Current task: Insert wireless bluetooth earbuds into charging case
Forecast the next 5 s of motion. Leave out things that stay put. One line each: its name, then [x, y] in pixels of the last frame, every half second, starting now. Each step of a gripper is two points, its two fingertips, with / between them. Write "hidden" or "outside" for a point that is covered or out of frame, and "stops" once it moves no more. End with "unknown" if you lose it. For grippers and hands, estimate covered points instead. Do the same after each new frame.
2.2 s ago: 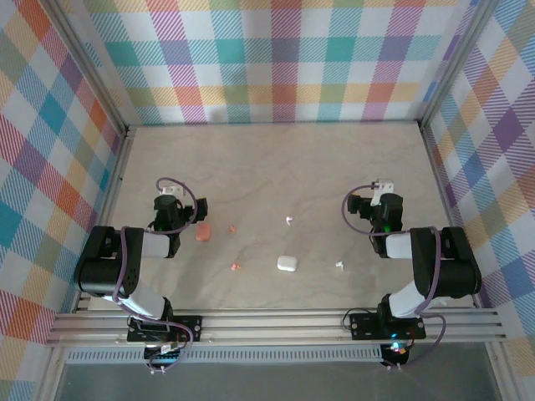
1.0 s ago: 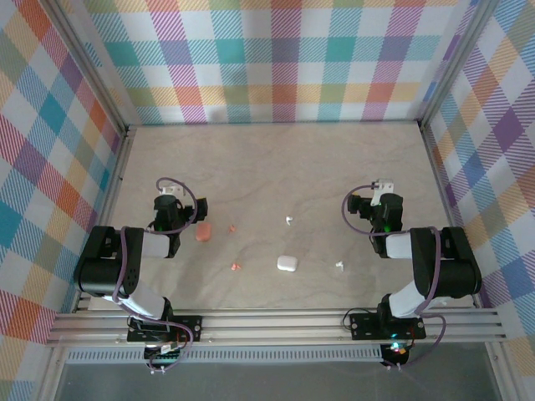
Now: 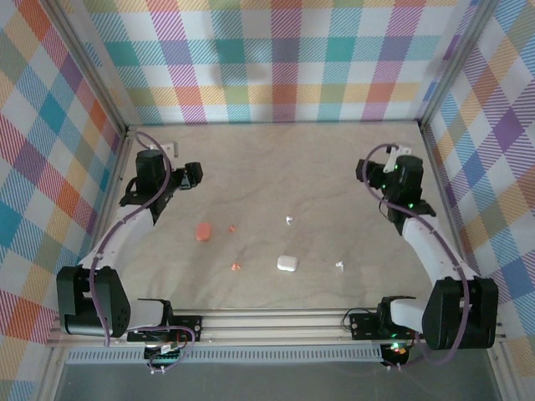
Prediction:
white charging case: [287, 263] [287, 263] [287, 263] [288, 262] [293, 259] [294, 257] [295, 256] [294, 254] [291, 250] [287, 242] [283, 231]
robot's left gripper: [177, 168]/[199, 167] [239, 239]/[253, 238] [270, 263]/[280, 261] [276, 264]/[283, 261] [289, 260]/[297, 256] [274, 259]/[284, 257] [256, 251]/[268, 249] [243, 248]/[256, 246] [233, 247]/[251, 243] [240, 228]/[254, 228] [261, 215]/[271, 223]
robot's right gripper: [366, 162]/[390, 166] [309, 240]/[321, 241] [305, 266]/[313, 267] [301, 270]/[306, 271] [299, 268]/[303, 269] [301, 265]/[305, 266] [298, 252]/[314, 246] [290, 261]/[307, 252] [292, 261]/[301, 255] [289, 245]/[296, 236] [289, 236]/[292, 224]

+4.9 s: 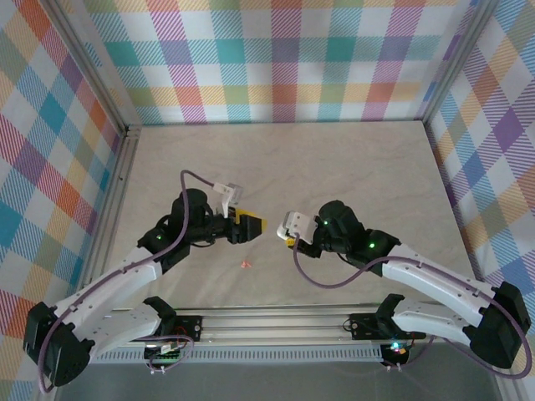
white charging case: [283, 231] [283, 230] [283, 229] [282, 227] [278, 223] [277, 219] [277, 219] [277, 220] [272, 225] [267, 230] [262, 236]
robot's left gripper: [257, 216]/[267, 224] [274, 223]/[282, 231] [282, 226]/[286, 231] [283, 228]/[284, 229] [273, 224]/[275, 227] [277, 220]/[279, 223] [275, 216]/[277, 219] [276, 224]/[277, 227] [269, 229]/[271, 233] [268, 231]/[270, 235] [261, 240]/[262, 244]
robot's right gripper: [289, 237]/[293, 225] [287, 233]/[289, 220] [286, 233]/[288, 220] [287, 231]/[289, 218] [287, 217]/[296, 198] [282, 219]/[290, 202] [281, 212]/[289, 197] [283, 199]/[293, 188] [300, 176]/[309, 175] [297, 200]/[305, 200] [294, 209]/[305, 209]

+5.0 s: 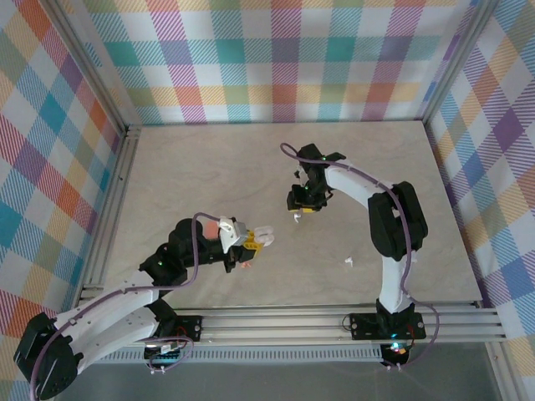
white charging case: [262, 236] [261, 237] [261, 237] [260, 238] [259, 238] [259, 239] [264, 231] [273, 218] [287, 194] [289, 186] [288, 182]
white earbud: [297, 217] [297, 217] [297, 217] [296, 217] [296, 217] [295, 215] hidden hidden [298, 175] [295, 175] [291, 175]
robot's left gripper: [261, 240]/[262, 244] [259, 241]/[260, 245] [259, 241]/[260, 245] [258, 241]/[259, 245] [257, 243]/[259, 246] [257, 243]/[258, 247] [256, 240]/[258, 244] [269, 225]/[271, 228] [288, 197]/[290, 201] [292, 187]/[293, 191] [290, 187]/[292, 190]
robot's right gripper: [294, 209]/[306, 209] [294, 212]/[304, 212] [294, 214]/[304, 214] [294, 216]/[303, 216] [294, 214]/[302, 214] [295, 214]/[300, 214] [294, 202]/[299, 202] [301, 177]/[306, 177] [304, 167]/[309, 166] [294, 170]/[298, 170] [292, 169]/[295, 169]

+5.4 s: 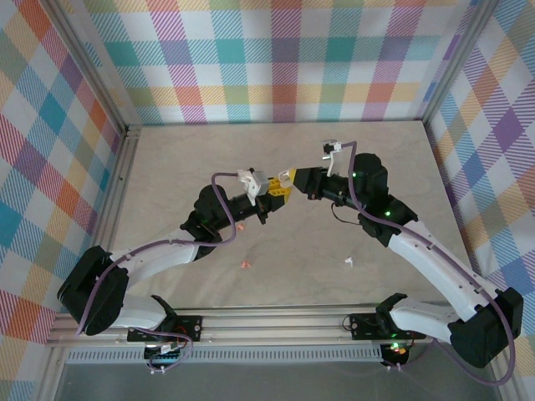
white charging case: [287, 180] [287, 180] [287, 180] [287, 180] [287, 181] [281, 192] [270, 204] [264, 212] stops
white earbud: [288, 175] [289, 177] [290, 179] [291, 182] [290, 182] [284, 192] [274, 204] [268, 213] stops
robot's left gripper: [289, 185]/[291, 189] [289, 185]/[291, 189] [289, 186]/[291, 189] [289, 186]/[292, 189] [290, 186]/[292, 189] [283, 193]/[285, 196] [270, 209]/[272, 213] [263, 219]/[265, 222] stops
robot's right gripper: [292, 171]/[295, 170] [294, 172]/[297, 172] [295, 175]/[298, 175] [291, 179]/[294, 178] [290, 181]/[296, 179] [308, 174]/[318, 173] [344, 234]/[357, 236] [347, 252]/[353, 254] [343, 254]/[355, 256] [339, 256]/[351, 259] [339, 257]/[354, 260]

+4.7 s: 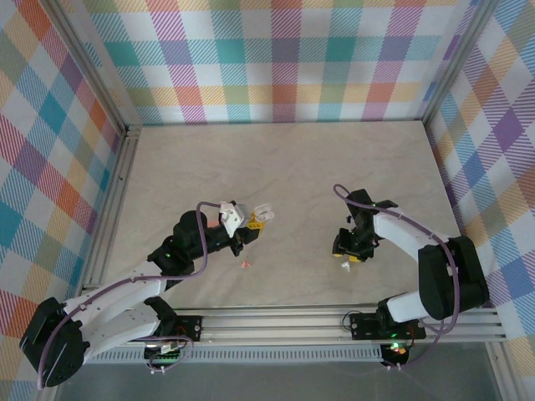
white charging case: [263, 214] [264, 215] [264, 216] [264, 216] [264, 216] [263, 216] [264, 212] [265, 205] [269, 201] [273, 197] [273, 199]
white earbud: [267, 215] [268, 216] [268, 216] [268, 217] [268, 217] [267, 217] [268, 213] [268, 206] [272, 202] stops
white earbud: [346, 266] [345, 266] [343, 266] [340, 266] [341, 266] [341, 266] [332, 235] [316, 185] [298, 189] [283, 194] [282, 196]
robot's left gripper: [262, 219]/[264, 223] [263, 220]/[265, 223] [263, 220]/[265, 224] [263, 220]/[265, 224] [263, 220]/[265, 224] [263, 221]/[264, 225] [262, 221]/[264, 225] [264, 211]/[266, 214] [272, 204]/[274, 208] stops
robot's right gripper: [339, 254]/[351, 257] [339, 260]/[353, 264] [334, 263]/[347, 267] [335, 261]/[347, 265] [336, 260]/[346, 263] [339, 261]/[346, 263] [336, 239]/[342, 240] [321, 182]/[325, 181] [292, 179]/[294, 178] [286, 190]/[287, 188] [284, 193]/[286, 191]

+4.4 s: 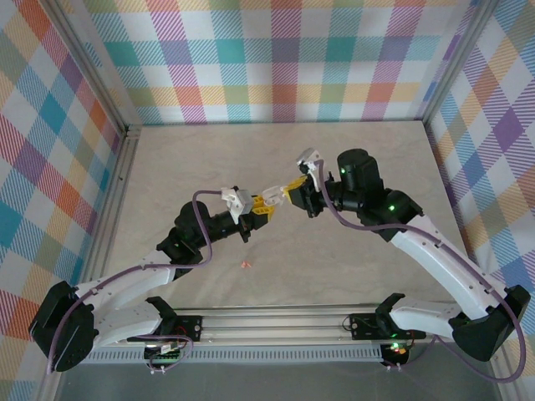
white earbud: [283, 193] [282, 196] [280, 198] [280, 202] [277, 206] [277, 207] [279, 203] [281, 201] [282, 200] [283, 200] [279, 205]
robot's right gripper: [287, 188]/[289, 186] [284, 193]/[286, 191] [285, 194]/[286, 192] [286, 196]/[287, 194] [282, 201]/[283, 199] [283, 203]/[284, 200] [284, 197]/[286, 194] [285, 198]/[287, 195] [287, 196]/[288, 194] [289, 196]/[290, 193] [285, 199]/[286, 196]

